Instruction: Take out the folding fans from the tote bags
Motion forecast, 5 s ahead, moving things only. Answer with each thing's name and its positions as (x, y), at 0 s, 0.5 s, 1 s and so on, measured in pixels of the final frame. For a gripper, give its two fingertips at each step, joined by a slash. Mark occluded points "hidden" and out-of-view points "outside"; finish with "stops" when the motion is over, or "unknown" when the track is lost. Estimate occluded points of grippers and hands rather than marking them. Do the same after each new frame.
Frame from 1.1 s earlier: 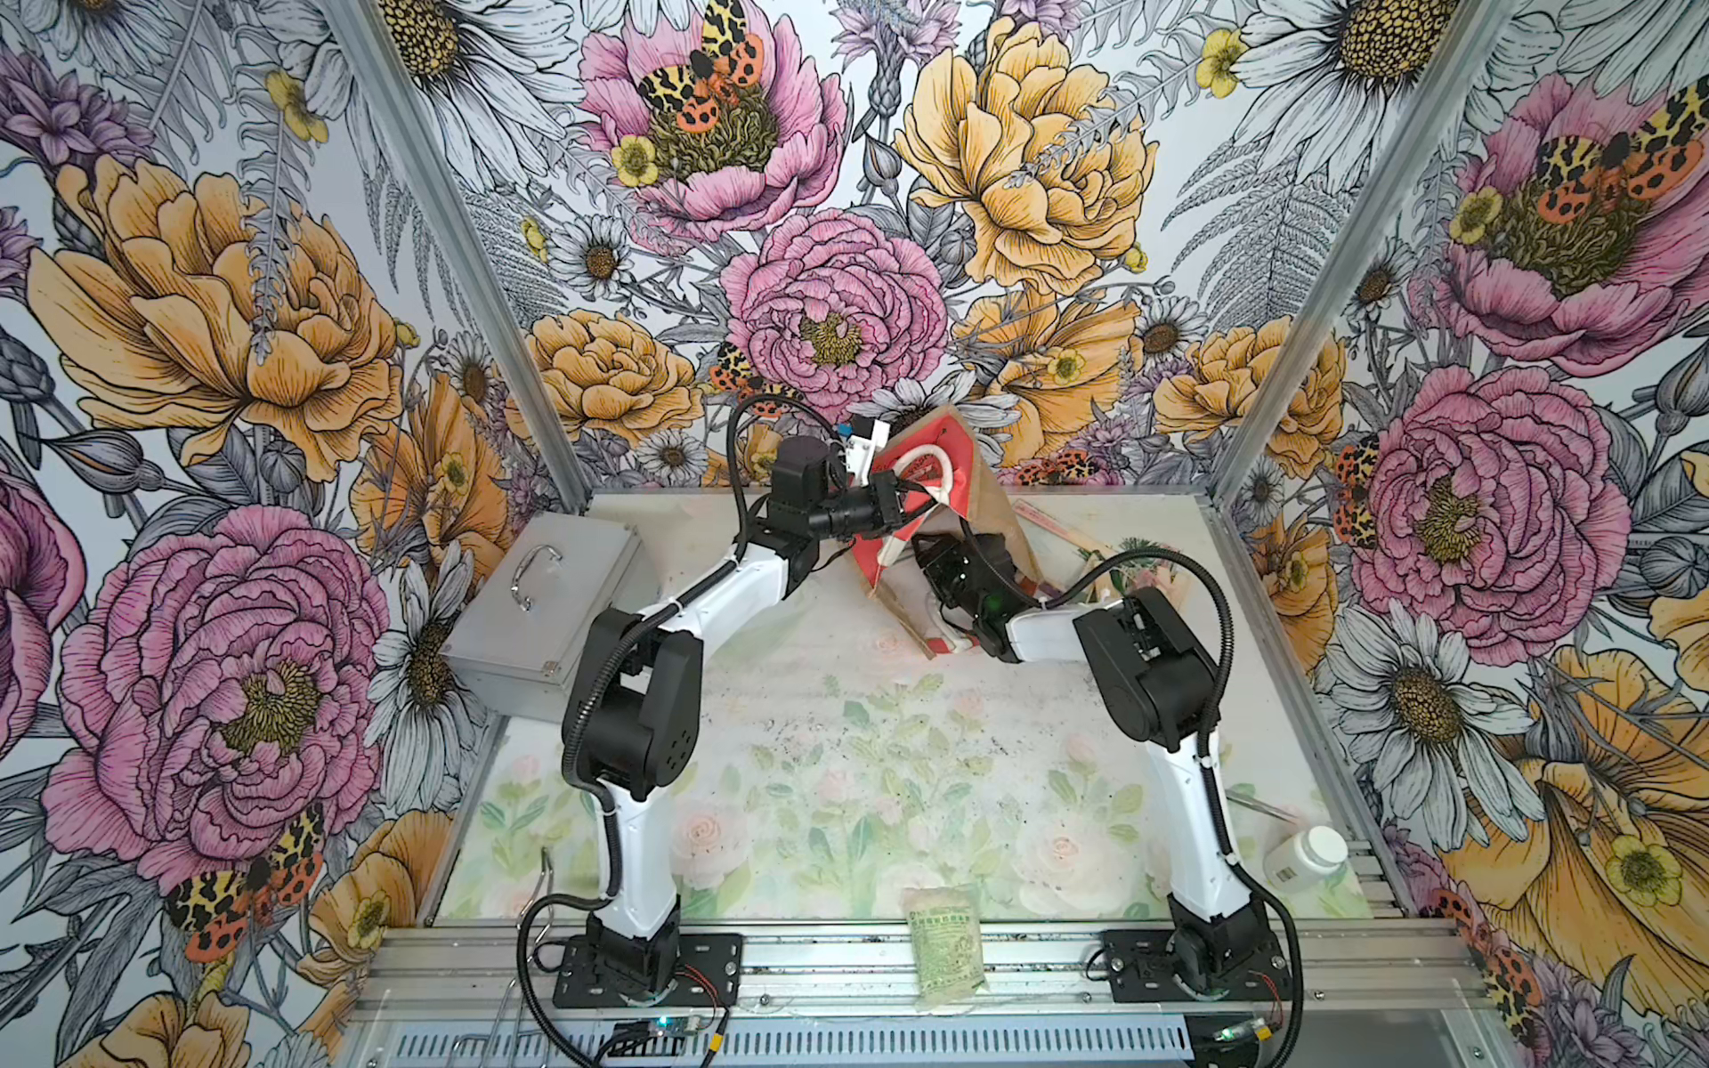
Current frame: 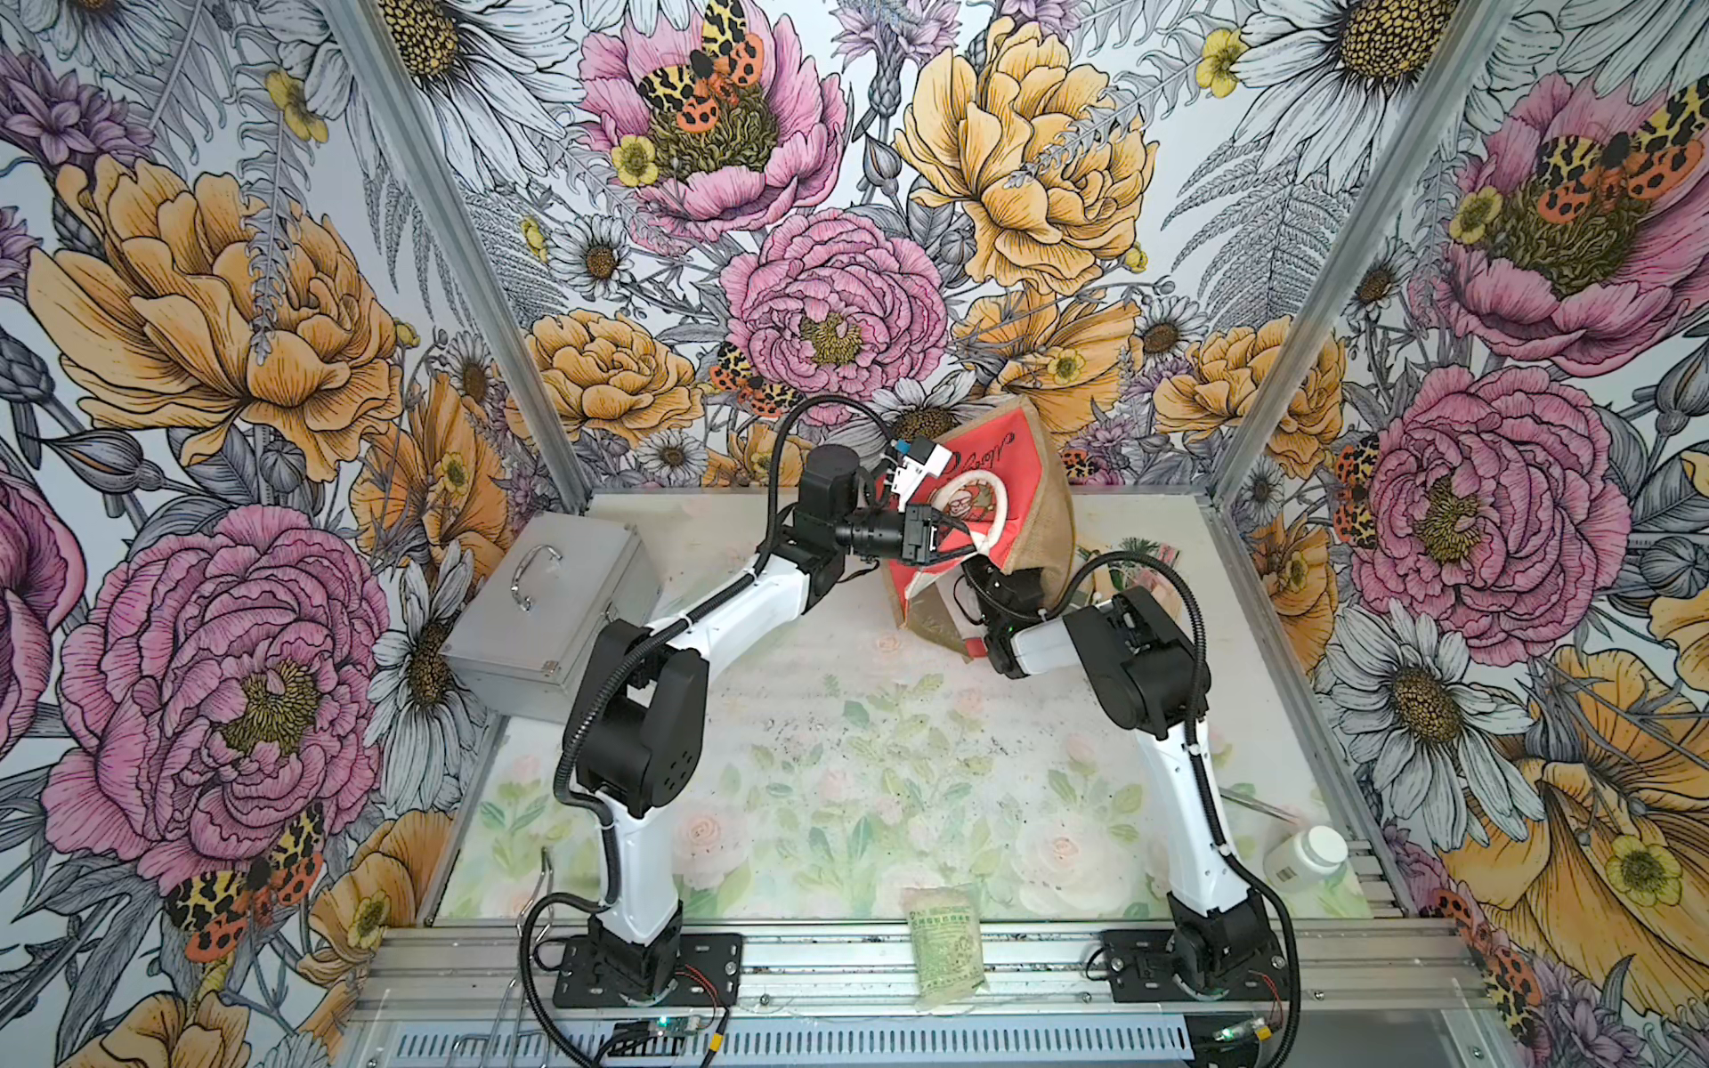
red and burlap tote bag: (983, 526) (961, 515) (900, 561) (897, 569) (900, 569) (903, 571) (903, 571) (903, 571) (903, 566) (916, 545) (919, 547)
cream folding fan: hidden hidden (916, 561) (903, 574) (921, 574) (1052, 523) (1103, 534) (1116, 589) (1121, 630) stops
robot's left gripper: (990, 544)/(990, 544) (961, 482)/(961, 482) (928, 474)/(928, 474) (921, 476)/(922, 475) (913, 480)/(913, 480) (913, 480)/(914, 480) (915, 481)/(915, 481) (914, 483)/(915, 482) (914, 467)/(915, 467) stops
robot's right gripper: (972, 492)/(973, 498) (927, 482)/(928, 483) (876, 561)/(878, 562) (868, 579)/(871, 577) (897, 573)/(900, 571) (1026, 517)/(1030, 516) (1089, 533)/(1094, 534) (1104, 611)/(1118, 617) (1097, 579)/(1134, 596) (987, 597)/(1025, 604) (951, 609)/(981, 619)

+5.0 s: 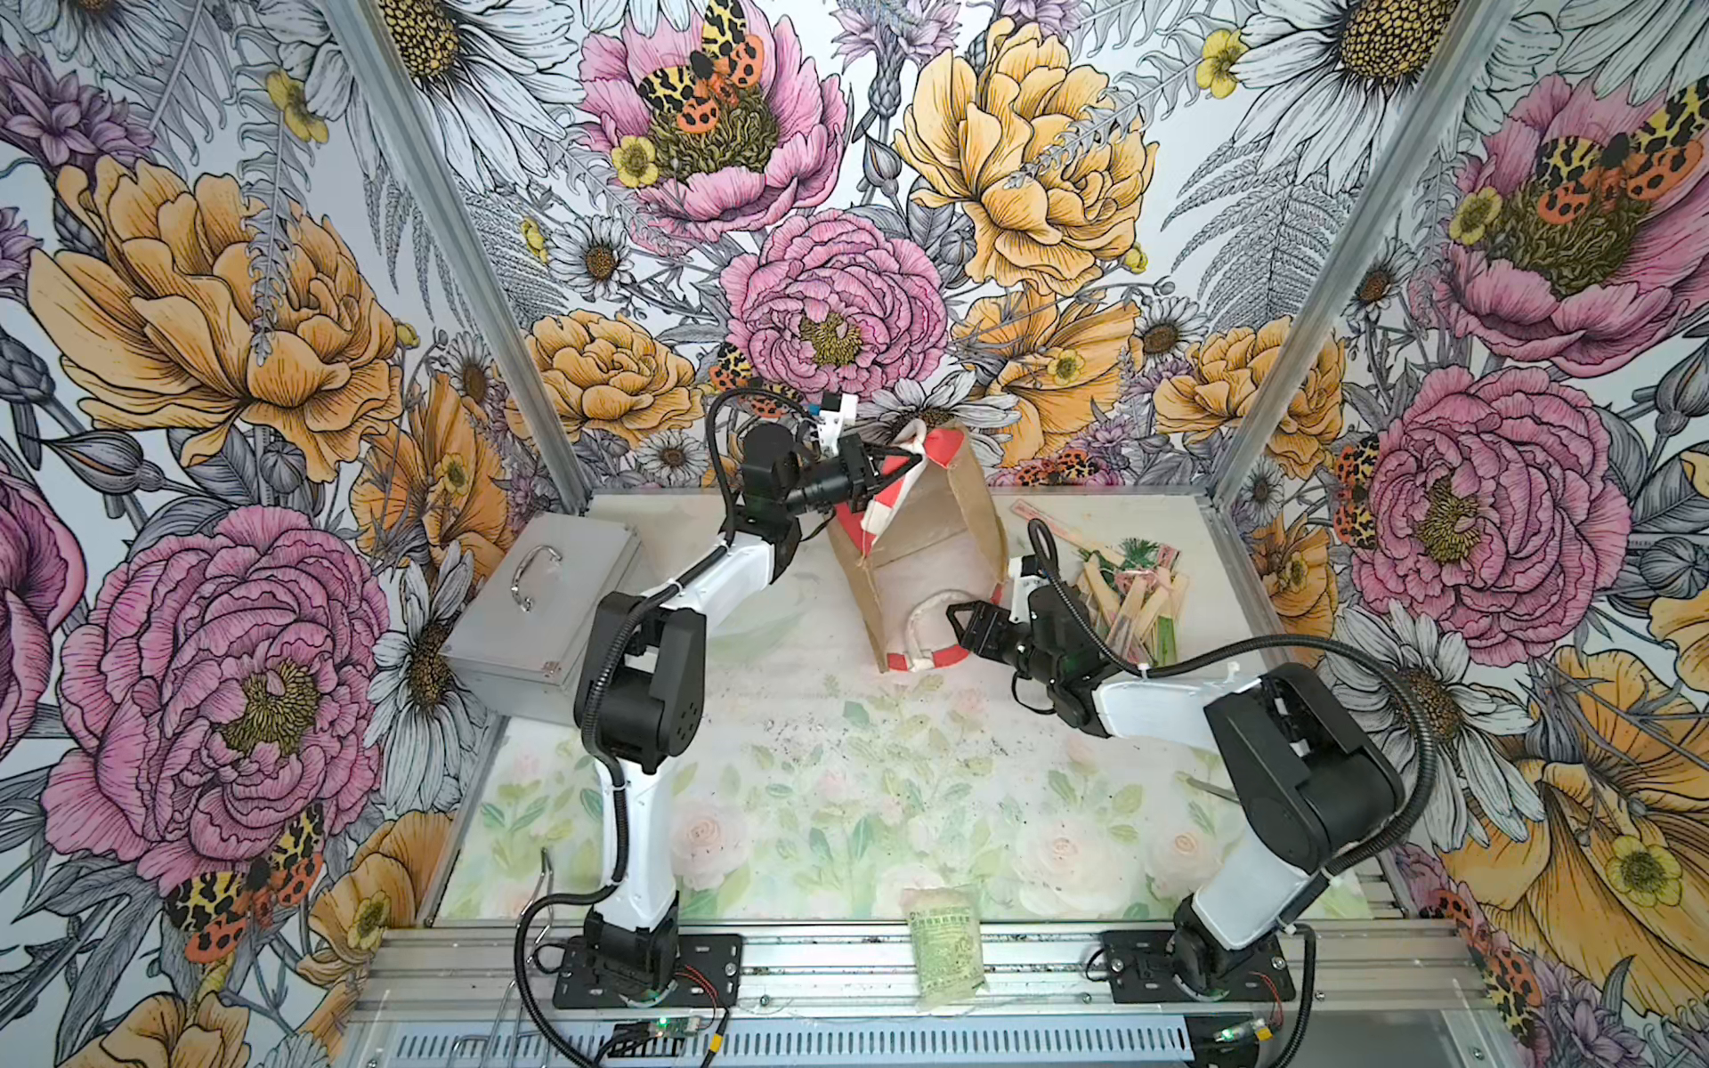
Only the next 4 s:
red and burlap tote bag: (919, 547) (931, 562) (943, 577) (931, 583) stops
robot's left gripper: (920, 457)/(921, 456) (878, 462)/(878, 461) (865, 510)/(868, 508) (855, 524)/(876, 508) (810, 481)/(853, 471) (708, 563)/(769, 560) (617, 623)/(681, 611) (656, 618)/(718, 613) (656, 625)/(723, 620)
robot's right gripper: (951, 609)/(982, 619) (965, 578)/(967, 579) (990, 522)/(991, 524) (965, 527)/(975, 548) (1022, 520)/(1050, 538) (1124, 589)/(1175, 597) (1113, 649)/(1161, 653) (1110, 624)/(1177, 630) (1110, 624)/(1178, 630)

